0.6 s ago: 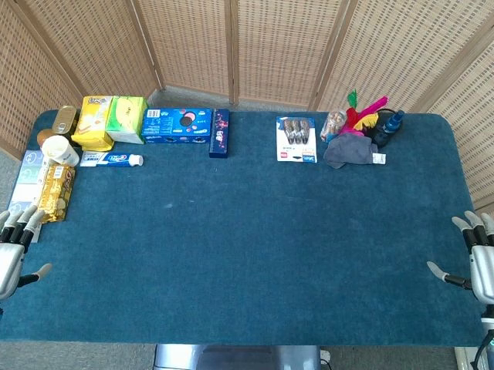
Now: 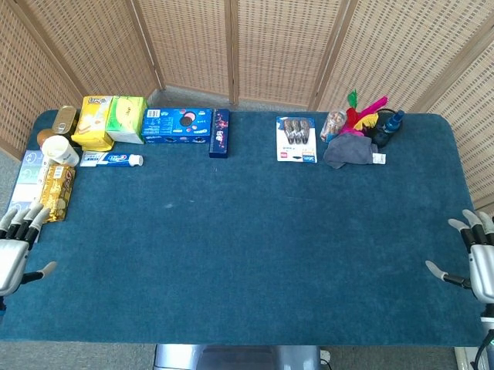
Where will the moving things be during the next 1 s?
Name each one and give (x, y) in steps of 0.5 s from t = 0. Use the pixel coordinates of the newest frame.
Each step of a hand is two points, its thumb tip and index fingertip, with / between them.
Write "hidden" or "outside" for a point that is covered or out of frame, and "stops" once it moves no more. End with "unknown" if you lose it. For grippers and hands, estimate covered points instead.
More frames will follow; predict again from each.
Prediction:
left hand: (56, 263)/(49, 209) (94, 241)/(82, 232) (155, 222)/(126, 232)
right hand: (426, 261)/(448, 220) (398, 240)/(421, 235) (382, 209)/(407, 222)

